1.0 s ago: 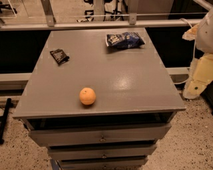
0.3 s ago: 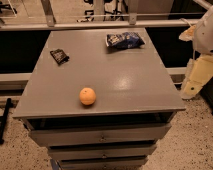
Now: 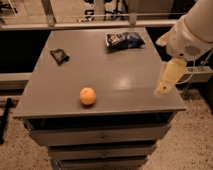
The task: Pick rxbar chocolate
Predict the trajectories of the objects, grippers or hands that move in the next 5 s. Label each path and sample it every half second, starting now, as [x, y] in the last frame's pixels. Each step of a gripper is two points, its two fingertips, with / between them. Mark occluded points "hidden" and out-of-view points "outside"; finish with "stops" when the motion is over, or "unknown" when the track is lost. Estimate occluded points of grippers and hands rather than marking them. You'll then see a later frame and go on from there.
robot gripper: [159, 96]/[156, 91] [124, 87]/[123, 84] [108, 81]/[107, 77] [105, 80]/[105, 76] [96, 75]/[96, 71] [83, 68]/[84, 63] [73, 63]/[75, 59] [63, 64]/[67, 57] [56, 66]/[61, 57] [53, 67]/[59, 56] [54, 63]/[60, 54]

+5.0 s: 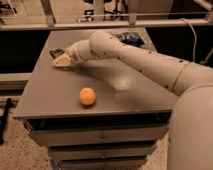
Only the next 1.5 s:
black chocolate rxbar: [60, 56] [59, 56] [59, 54] [60, 51]
robot gripper: [54, 63]/[60, 54] [56, 61]/[60, 55] [59, 57]/[61, 52] [60, 53]/[62, 49]

